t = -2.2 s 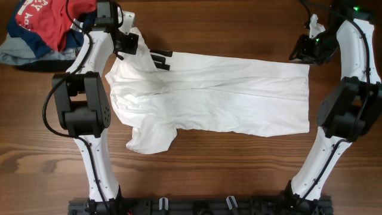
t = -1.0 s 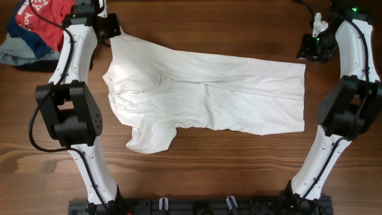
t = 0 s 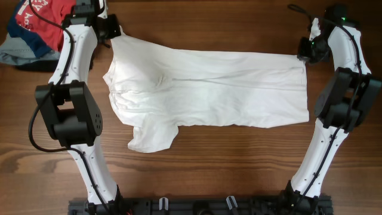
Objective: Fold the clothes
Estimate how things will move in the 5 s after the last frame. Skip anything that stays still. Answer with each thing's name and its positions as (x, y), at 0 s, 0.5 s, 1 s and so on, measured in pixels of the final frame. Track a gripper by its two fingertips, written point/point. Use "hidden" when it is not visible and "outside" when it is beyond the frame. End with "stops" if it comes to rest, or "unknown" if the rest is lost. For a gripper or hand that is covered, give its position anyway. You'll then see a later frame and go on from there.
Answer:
white t-shirt with black lettering: (199, 88) (206, 76) (206, 76) (206, 76) (206, 76) (206, 76) (207, 74) (208, 71) (208, 71) (208, 71) (210, 77)
robot's left gripper: (111, 29)/(112, 29) (96, 21)/(116, 15) (93, 33)/(121, 25) (109, 81)/(139, 68) (135, 137)/(155, 120) (149, 143)/(158, 135) (142, 110)/(142, 110) (136, 103)/(136, 103) (133, 102)/(133, 102) (130, 102)/(131, 102) (130, 104)/(130, 104)
robot's right gripper: (302, 58)/(302, 58) (306, 43)/(316, 45) (300, 31)/(325, 39) (315, 48)/(342, 64) (307, 64)/(331, 81) (302, 61)/(327, 77) (298, 85)/(321, 103) (289, 110)/(303, 121) (293, 103)/(305, 114) (299, 102)/(307, 109) (299, 112)/(300, 112)

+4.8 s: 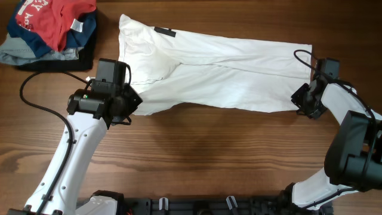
white t-shirt with black lettering: (208, 72) (213, 82) (210, 70) (210, 68) (212, 70) (212, 70) (212, 70) (215, 71) (222, 73) (218, 72) (206, 70)
robot's left gripper: (130, 104)/(130, 104) (128, 102)/(128, 102) (133, 55)/(133, 55) (139, 32)/(139, 32) (148, 40)/(151, 38) (136, 65)/(160, 55) (120, 61)/(147, 51) (120, 62)/(147, 52) (120, 60)/(147, 50) (120, 62)/(147, 52) (120, 64)/(147, 54)
robot's right gripper: (298, 103)/(305, 110) (311, 121)/(311, 121) (315, 97)/(315, 97) (311, 86)/(312, 87) (310, 87)/(310, 87) (304, 78)/(321, 93) (302, 82)/(322, 95) (304, 89)/(313, 95) (335, 90)/(336, 91) (295, 75)/(296, 75) (252, 68)/(252, 68)

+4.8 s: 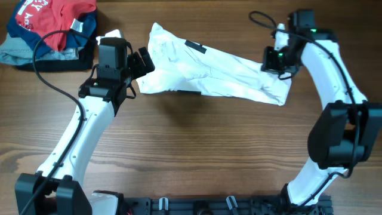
white t-shirt with black lettering: (207, 70) (204, 69) (202, 69) (202, 69) (202, 69) (202, 69) (202, 69) (202, 69) (190, 69) (177, 69) (180, 69)
robot's left gripper: (120, 64)/(147, 54) (120, 64)/(147, 54) (119, 64)/(146, 54) (119, 63)/(147, 54) (134, 43)/(158, 43) (139, 47)/(163, 53) (144, 56)/(166, 63) (152, 60)/(170, 67) (160, 64)/(160, 64) (131, 64)/(131, 64) (138, 53)/(138, 53)
robot's right gripper: (262, 68)/(263, 68) (243, 61)/(243, 61) (219, 61)/(232, 62) (215, 72)/(229, 71) (239, 64)/(253, 66) (240, 63)/(256, 65) (240, 63)/(257, 65) (241, 63)/(257, 65) (241, 63)/(258, 65) (237, 65)/(237, 65) (225, 77)/(226, 77)

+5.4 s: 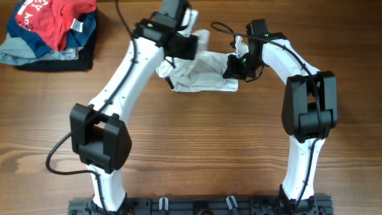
white t-shirt with black lettering: (199, 67) (207, 69) (208, 69) (208, 69) (208, 69) (208, 69) (208, 69) (211, 71) (215, 73) (219, 75) (219, 75)
robot's left gripper: (192, 48)/(192, 48) (218, 55)/(219, 55) (221, 47)/(242, 53) (183, 15)/(213, 14) (106, 20)/(134, 6) (105, 20)/(134, 6) (105, 22)/(133, 7) (105, 24)/(133, 9) stops
robot's right gripper: (225, 77)/(225, 77) (238, 61)/(238, 61) (303, 23)/(303, 23) (285, 25)/(288, 27) (197, 55)/(212, 53) (212, 53)/(216, 52) (197, 55)/(202, 51) (222, 52)/(222, 52) (253, 81)/(258, 82) (235, 35)/(256, 33) (218, 58)/(224, 57)

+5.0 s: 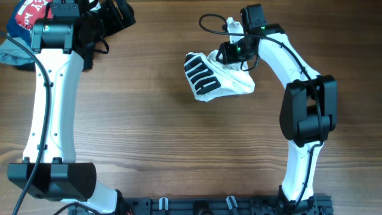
robot's left gripper: (103, 25)/(132, 11) (103, 26)/(132, 12) (103, 27)/(132, 13) (103, 27)/(132, 13) (103, 27)/(133, 13) (95, 27)/(125, 13) stops
robot's right gripper: (218, 58)/(224, 57) (252, 24)/(253, 24) (210, 49)/(223, 45) (216, 49)/(216, 49) (252, 19)/(252, 19) (216, 55)/(231, 50) (233, 80)/(233, 80) (237, 67)/(243, 66) (216, 72)/(221, 71) (202, 80)/(209, 79) (212, 68)/(219, 68)

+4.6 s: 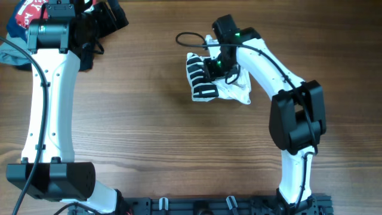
robot's right gripper: (206, 78)/(213, 77) (211, 68)/(219, 68) (222, 56)/(231, 57) (213, 74)/(220, 76) (209, 66)/(217, 67) (204, 56)/(215, 58) (206, 53)/(217, 55) (206, 50)/(215, 51) (217, 47)/(217, 47) (250, 31)/(262, 33) (239, 58)/(260, 61)

